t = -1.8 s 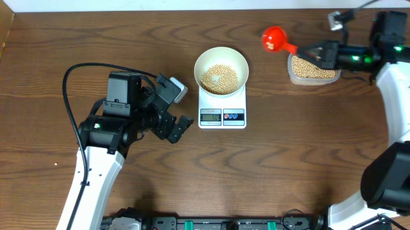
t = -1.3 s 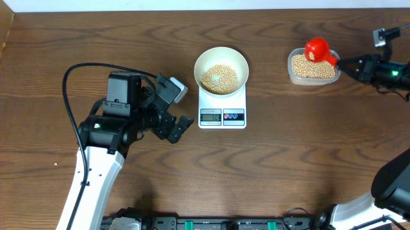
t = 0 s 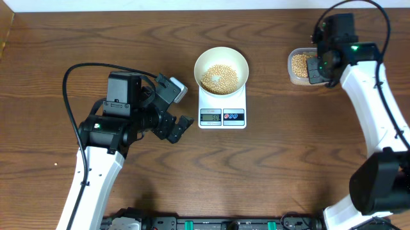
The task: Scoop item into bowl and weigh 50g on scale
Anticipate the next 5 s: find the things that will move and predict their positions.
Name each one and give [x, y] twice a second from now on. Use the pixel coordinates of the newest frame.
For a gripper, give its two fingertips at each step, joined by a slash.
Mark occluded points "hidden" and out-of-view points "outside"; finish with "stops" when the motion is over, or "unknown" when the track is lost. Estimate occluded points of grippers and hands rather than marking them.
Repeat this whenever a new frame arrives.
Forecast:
red measuring scoop: hidden [334, 51] [334, 58] [327, 68] [324, 72] stops
robot's right gripper: [322, 70]/[322, 70] [326, 66]/[326, 66] [342, 64]/[342, 64] [332, 78]/[333, 78] [332, 76]/[342, 92] [334, 68]/[349, 86] [347, 56]/[374, 64] [347, 61]/[375, 70] [362, 72]/[399, 87] [351, 107]/[390, 117] [335, 118]/[371, 127]

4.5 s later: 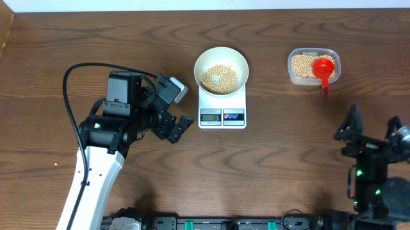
robot's left gripper: [168, 99]/[192, 121] [168, 99]/[192, 121] [168, 99]/[192, 121] [168, 99]/[192, 121] [168, 99]/[192, 121] [168, 99]/[192, 121] [168, 99]/[192, 121] [168, 99]/[192, 121] [168, 99]/[192, 121] [159, 92]/[187, 117] [127, 105]/[163, 124]
robot's right gripper: [351, 107]/[390, 117] [335, 118]/[371, 127] [321, 124]/[354, 132] stops

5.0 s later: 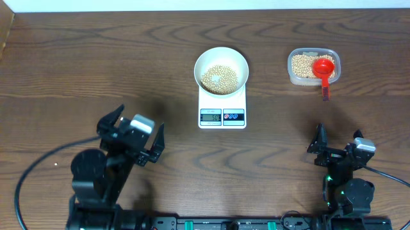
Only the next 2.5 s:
robot's left gripper: [125, 106]/[162, 124] [117, 122]/[153, 131] [111, 130]/[146, 132] stops

